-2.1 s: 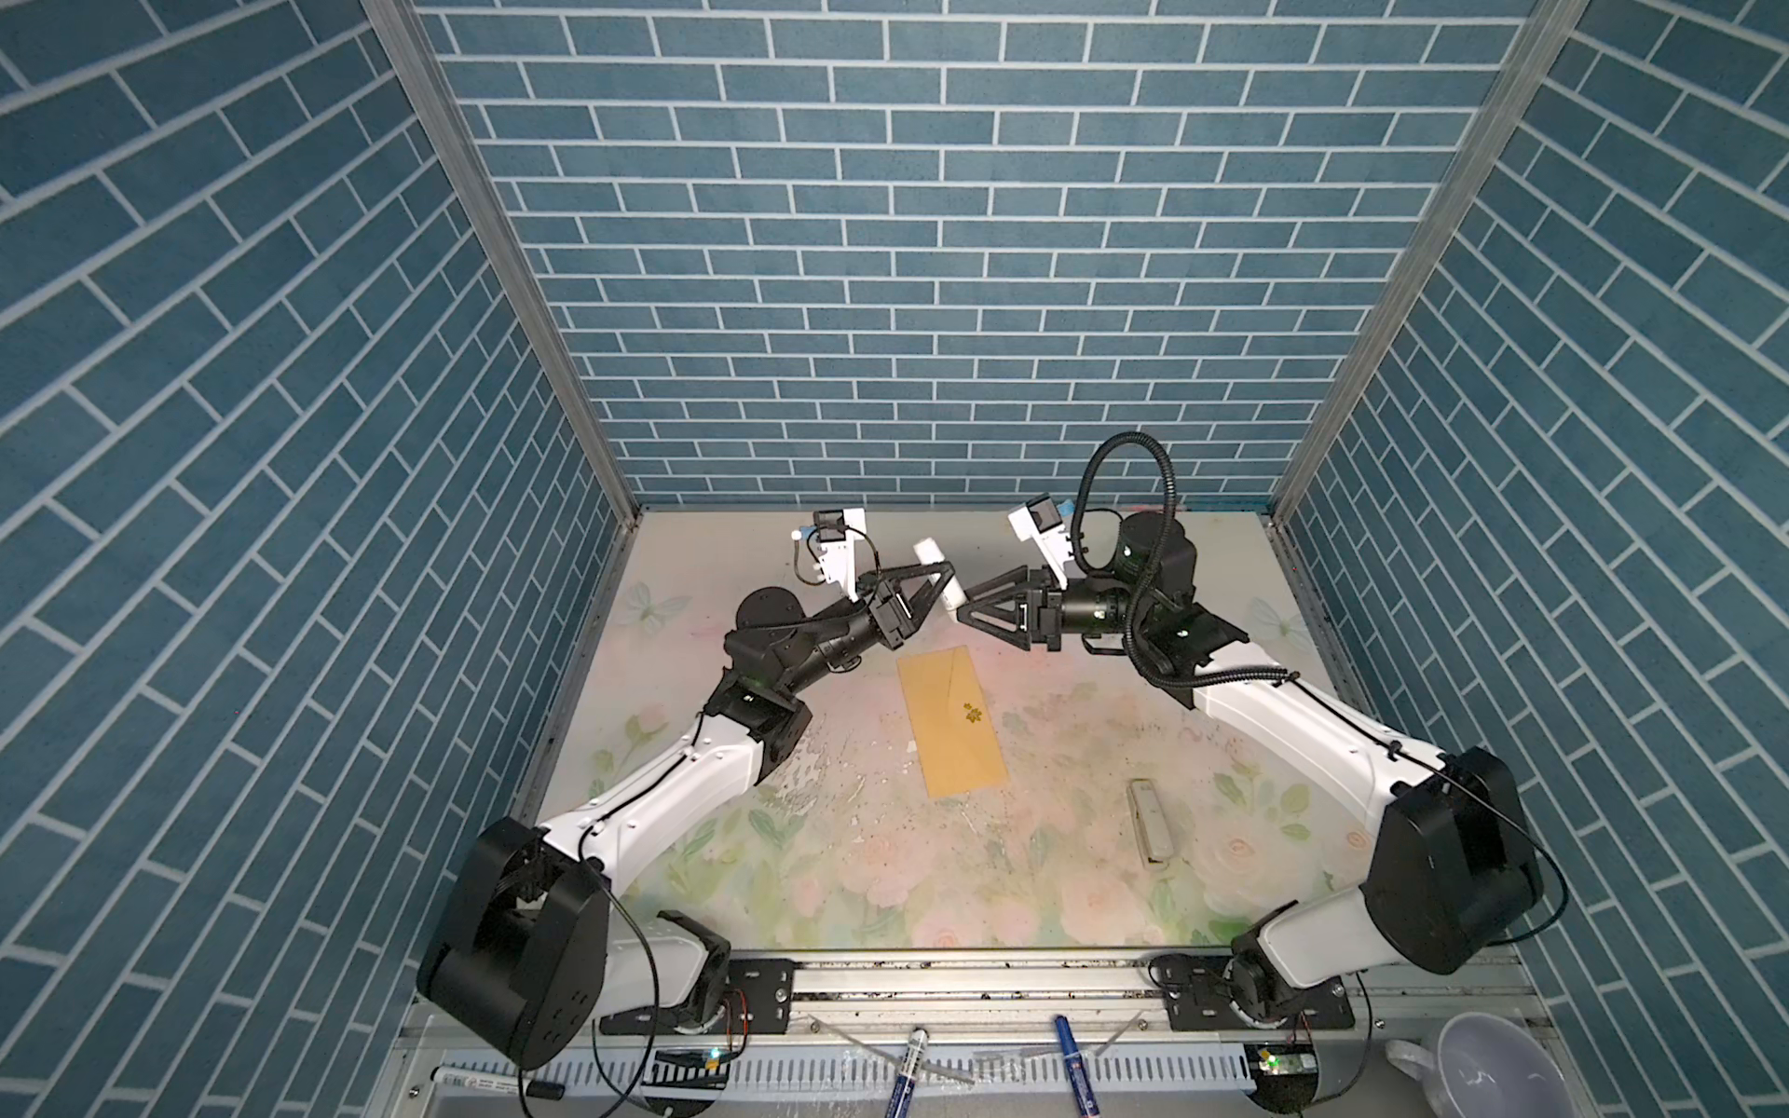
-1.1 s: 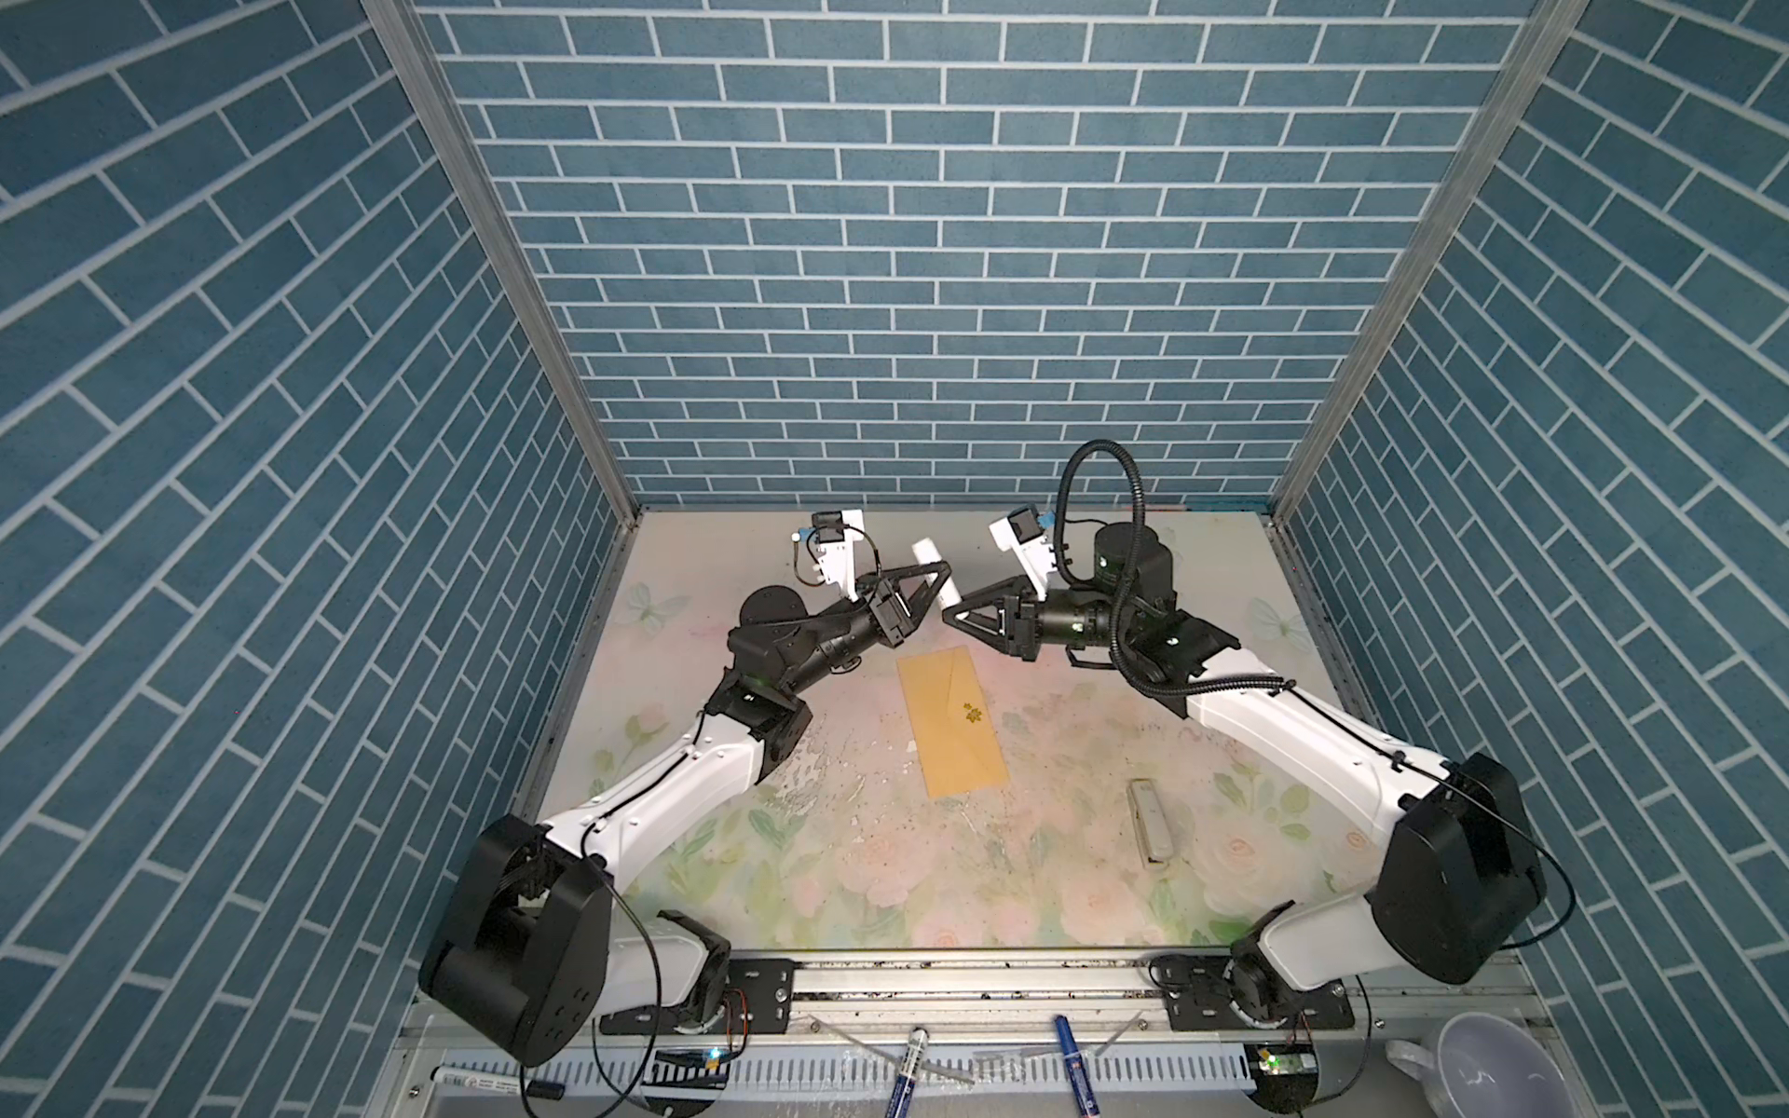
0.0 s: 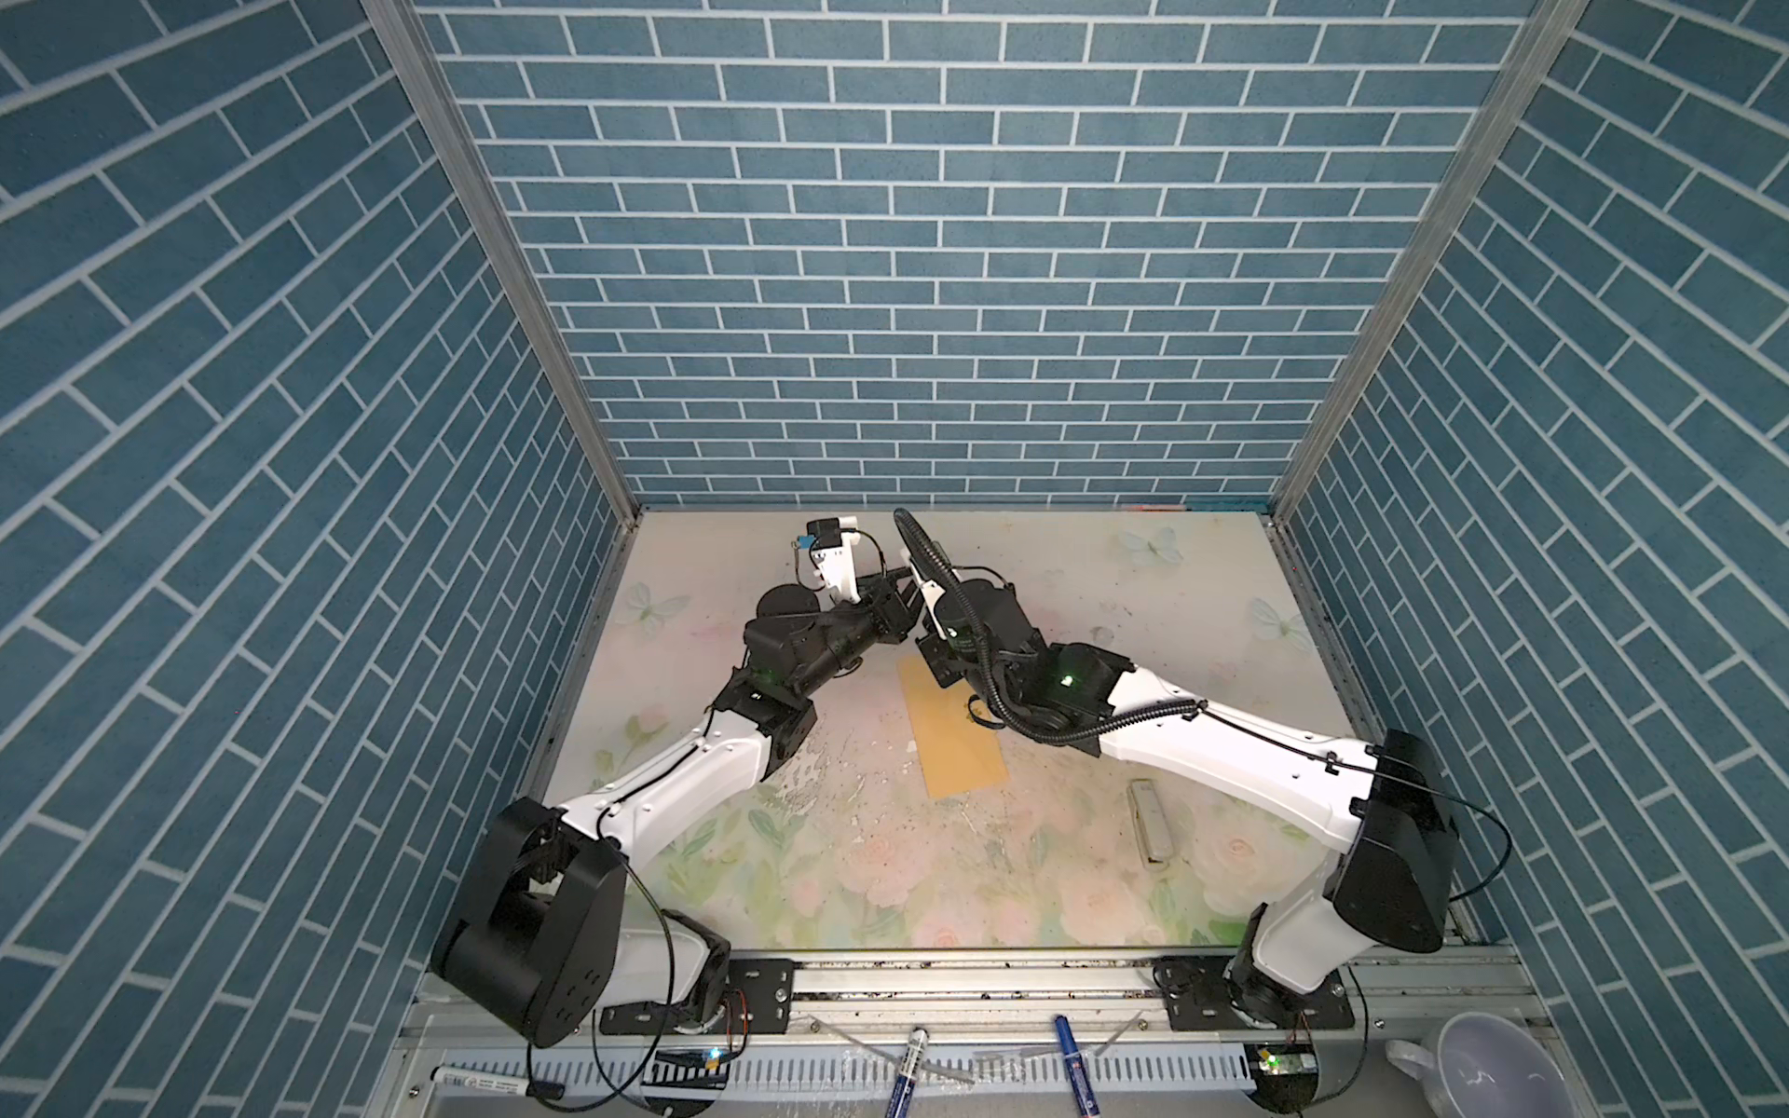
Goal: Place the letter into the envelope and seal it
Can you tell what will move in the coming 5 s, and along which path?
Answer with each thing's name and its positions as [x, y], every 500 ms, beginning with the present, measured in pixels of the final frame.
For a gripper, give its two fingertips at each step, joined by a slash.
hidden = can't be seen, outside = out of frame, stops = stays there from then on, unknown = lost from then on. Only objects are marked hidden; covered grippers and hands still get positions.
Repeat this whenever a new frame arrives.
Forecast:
robot's right gripper: [932, 607]/[949, 598] [953, 605]/[982, 583] [950, 625]/[959, 612] [949, 616]/[953, 610] [945, 614]/[957, 606] [933, 597]/[949, 586] [939, 606]/[976, 579] [963, 624]/[981, 602] [956, 617]/[958, 612] [956, 615]/[962, 609] [946, 602]/[962, 592]

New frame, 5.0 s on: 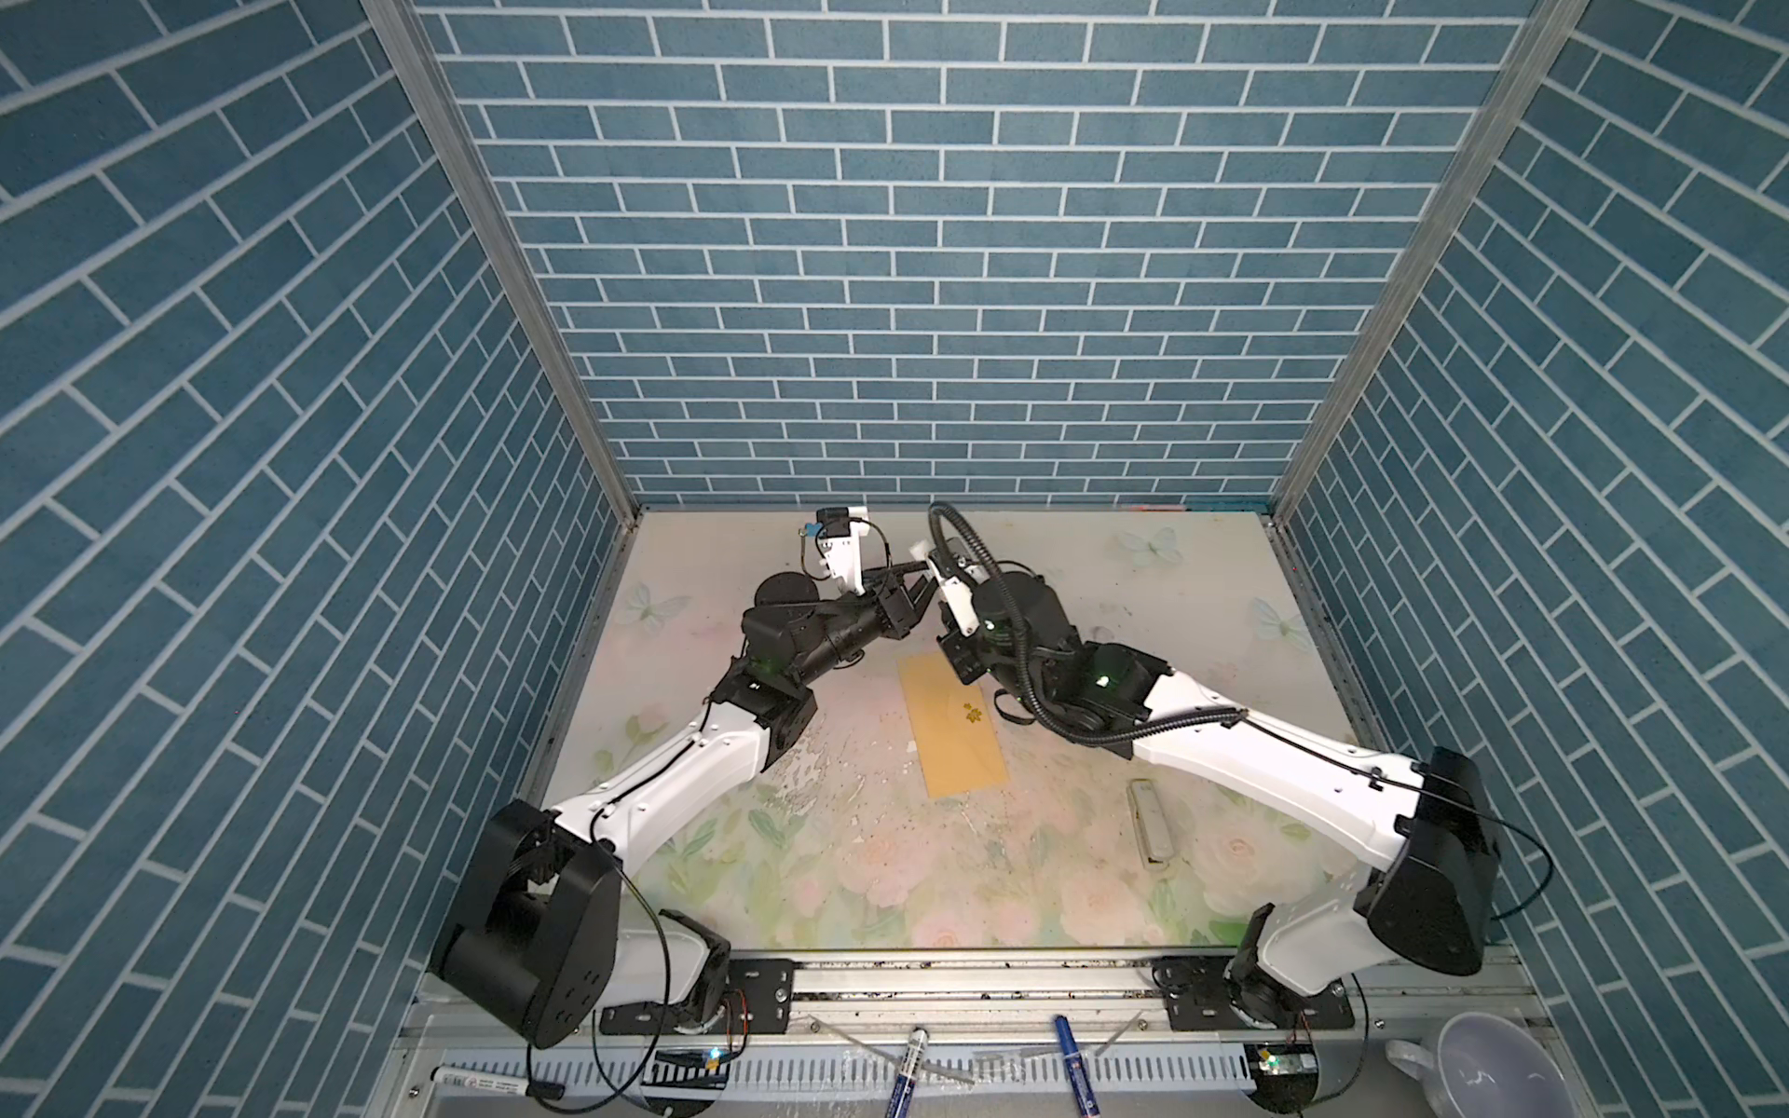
white glue stick: [936, 579] [930, 577] [950, 582] [960, 584] [962, 582] [962, 581] hidden hidden [951, 582] [967, 588] [970, 591]
robot's left gripper: [937, 565]/[947, 565] [931, 567]/[941, 566] [948, 568]/[957, 569] [956, 570]/[963, 571] [960, 572]/[967, 573] [958, 570]/[966, 570] [953, 566]/[962, 566] [941, 566]/[951, 565] [955, 571]/[964, 571] [965, 580]/[973, 582] [970, 584]/[978, 586]
robot's right gripper: [946, 602]/[962, 592] [949, 597]/[963, 586] [953, 608]/[992, 577] [970, 632]/[984, 611] [970, 619]/[974, 610] [970, 612]/[975, 606] [965, 605]/[980, 594] [963, 596]/[977, 585] [965, 606]/[1004, 576] [989, 632]/[1014, 604] [974, 632]/[985, 617]

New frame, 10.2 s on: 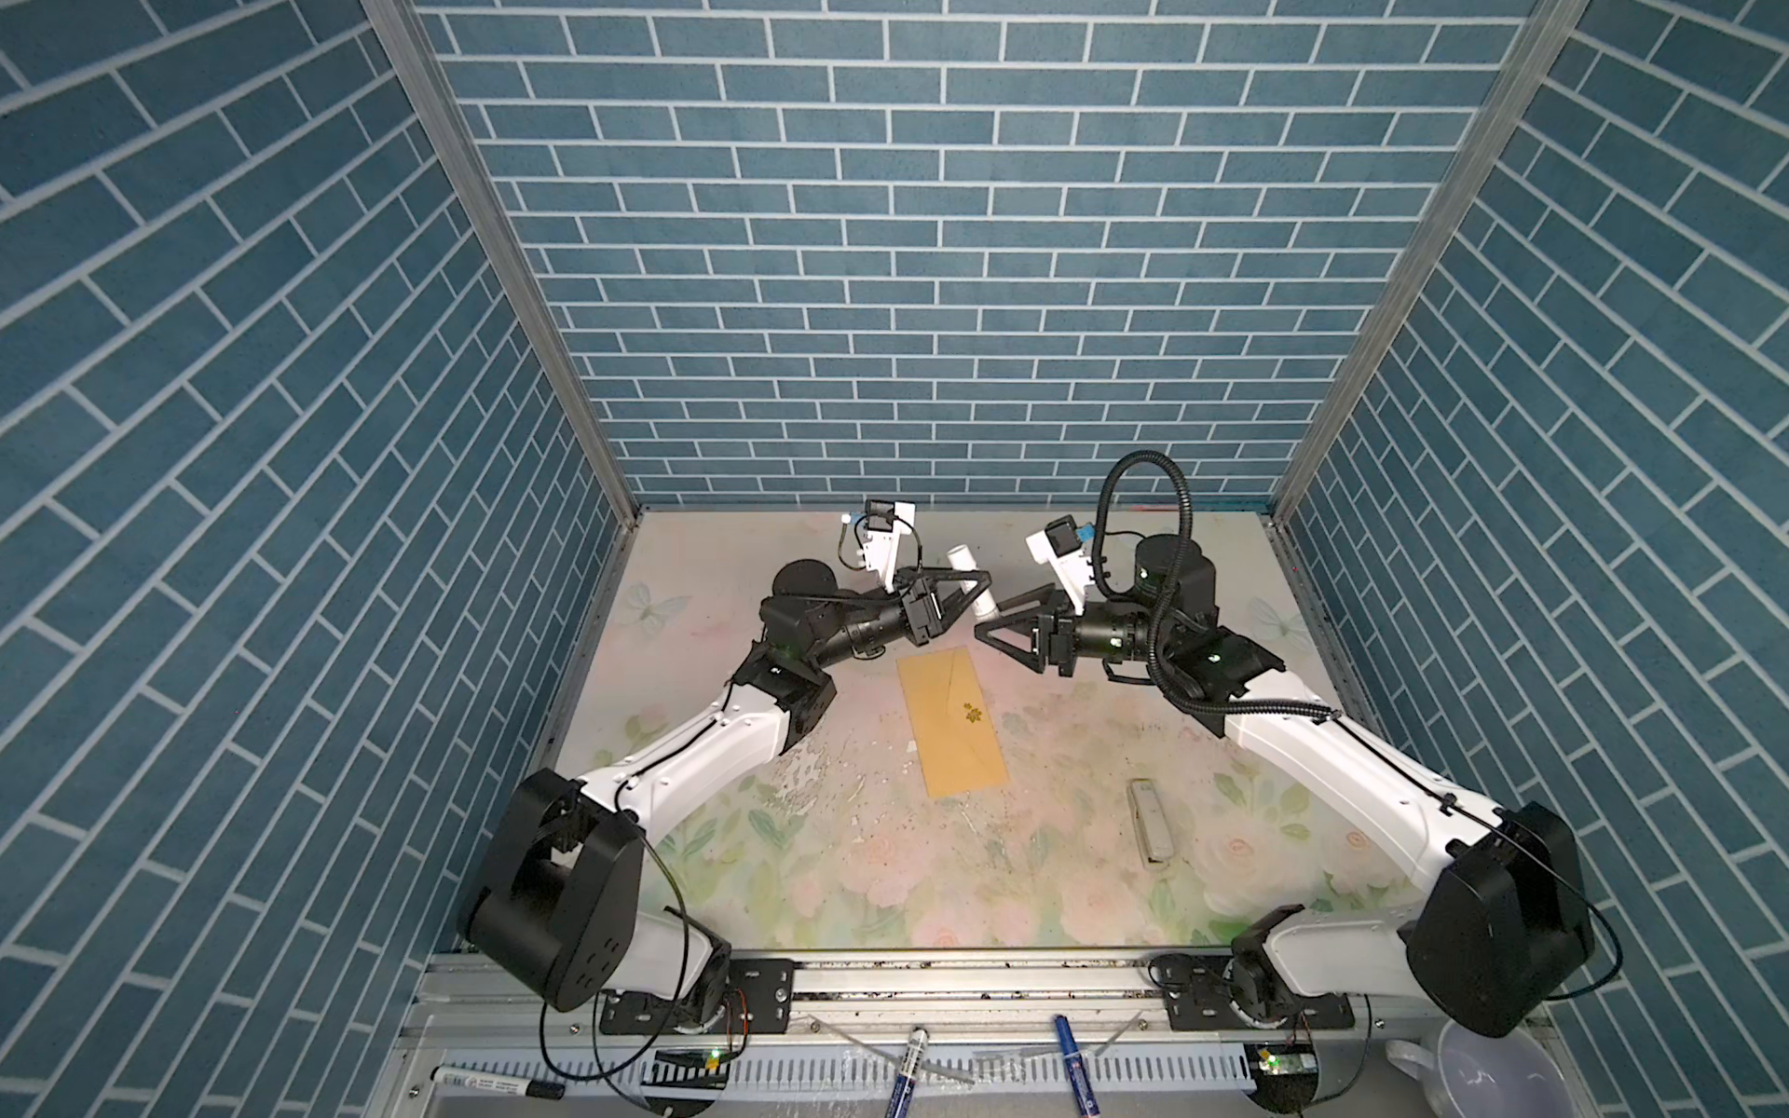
white glue stick: [973, 584] [968, 584] [958, 583] [947, 584] [944, 602] [942, 621] [939, 637] stops
robot's left gripper: [980, 574]/[988, 577] [979, 570]/[986, 572] [965, 569]/[975, 571] [960, 573]/[970, 575] [941, 604]/[953, 619] [945, 622]/[956, 641] [952, 626]/[962, 644] [953, 627]/[963, 646] [953, 628]/[963, 646] [939, 625]/[961, 658] [937, 620]/[960, 653]
robot's right gripper: [977, 629]/[987, 613] [977, 616]/[981, 610] [963, 610]/[978, 603] [955, 608]/[983, 594] [1005, 622]/[1053, 587] [971, 658]/[1010, 610] [942, 648]/[978, 600] [935, 640]/[954, 613] [933, 636]/[944, 621] [949, 610]/[960, 598] [955, 602]/[965, 592]

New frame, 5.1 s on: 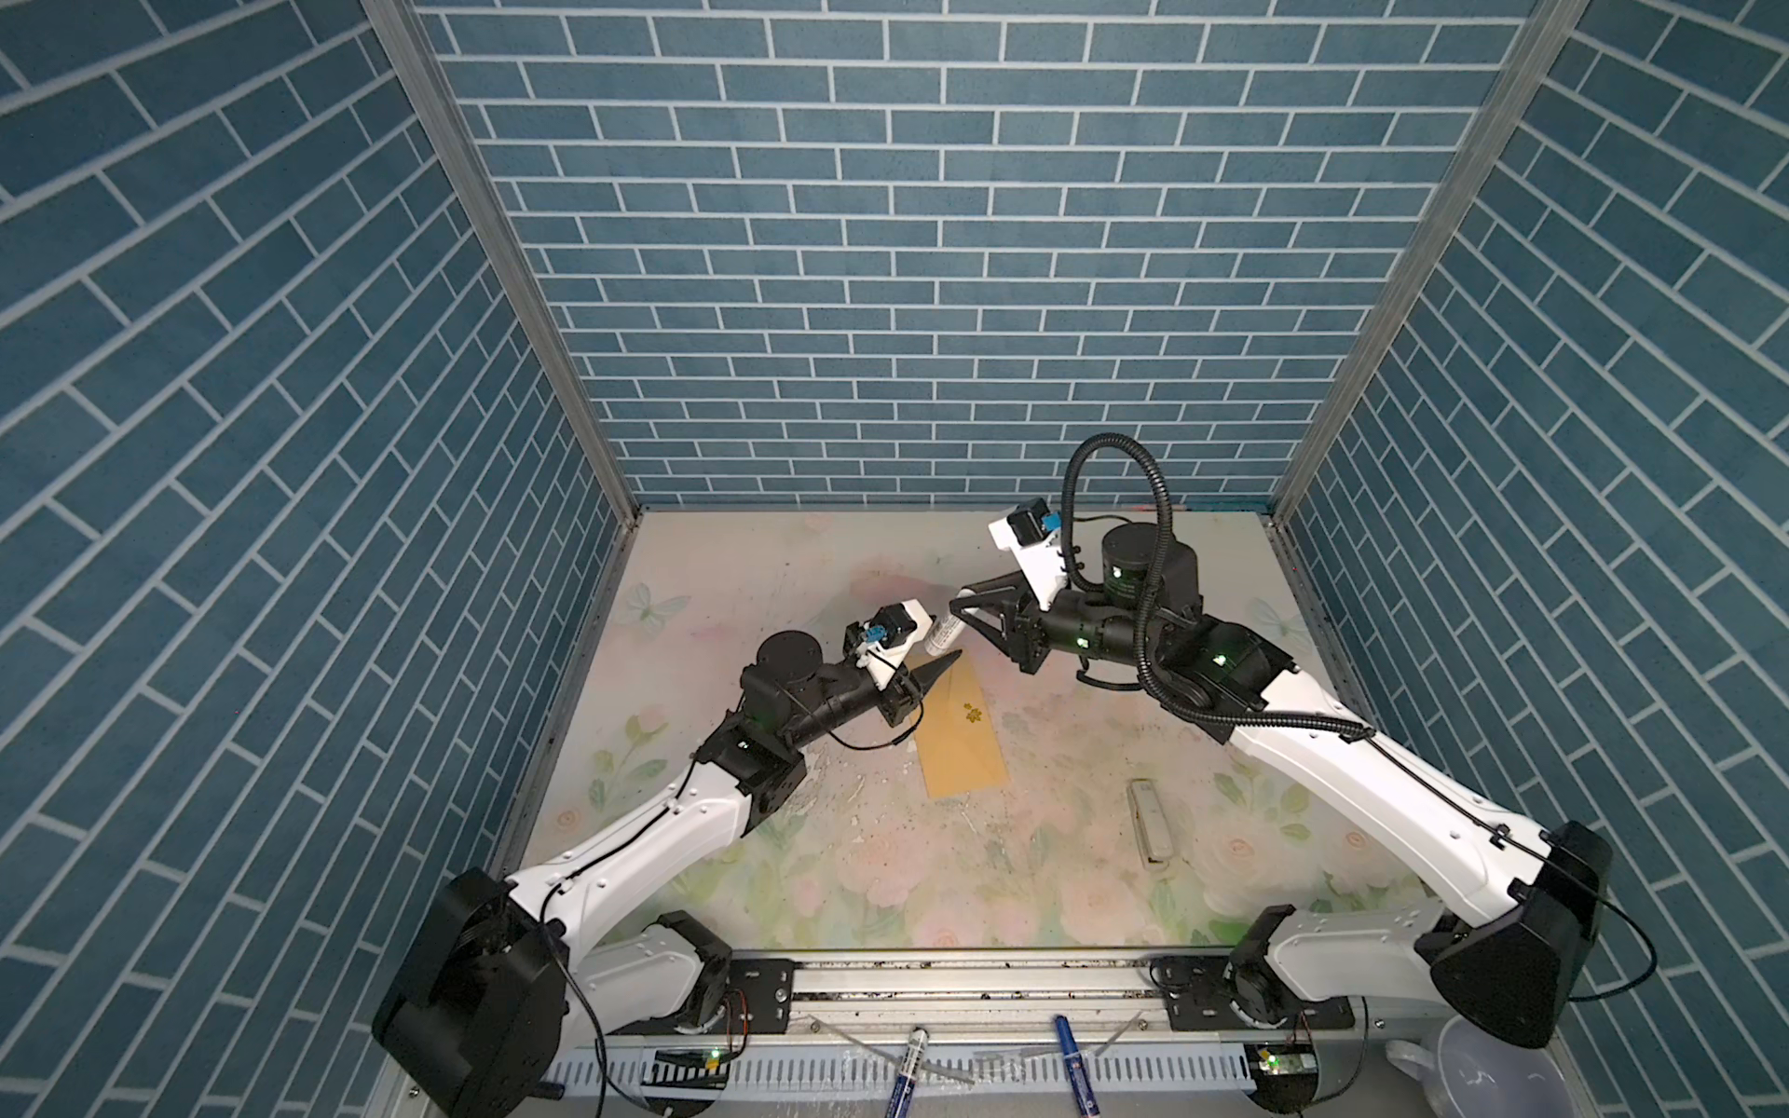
small clear cap: hidden hidden [1101, 634] [1101, 634] [1101, 634] [1101, 634] [1101, 634] [1101, 626] [1095, 572] [1046, 587] [1012, 620]
robot's left gripper: [937, 621]/[960, 652] [943, 631]/[954, 647] [934, 646]/[946, 663] [933, 649]/[945, 665] [933, 648]/[945, 664] [932, 652]/[944, 668] [932, 652]/[944, 668] [934, 652]/[945, 668] [937, 655]/[948, 671] [941, 660]/[952, 677] [945, 667]/[956, 683]
robot's right gripper: [954, 604]/[963, 594] [945, 612]/[955, 602] [1028, 571]/[1064, 557] [1090, 606]/[1132, 601] [1088, 626]/[1124, 618] [1092, 636]/[1120, 629] [1097, 637]/[1113, 633] [1098, 635]/[1112, 632] [1100, 565]/[1115, 562] [1044, 589]/[1055, 583] [1010, 623]/[1019, 616]

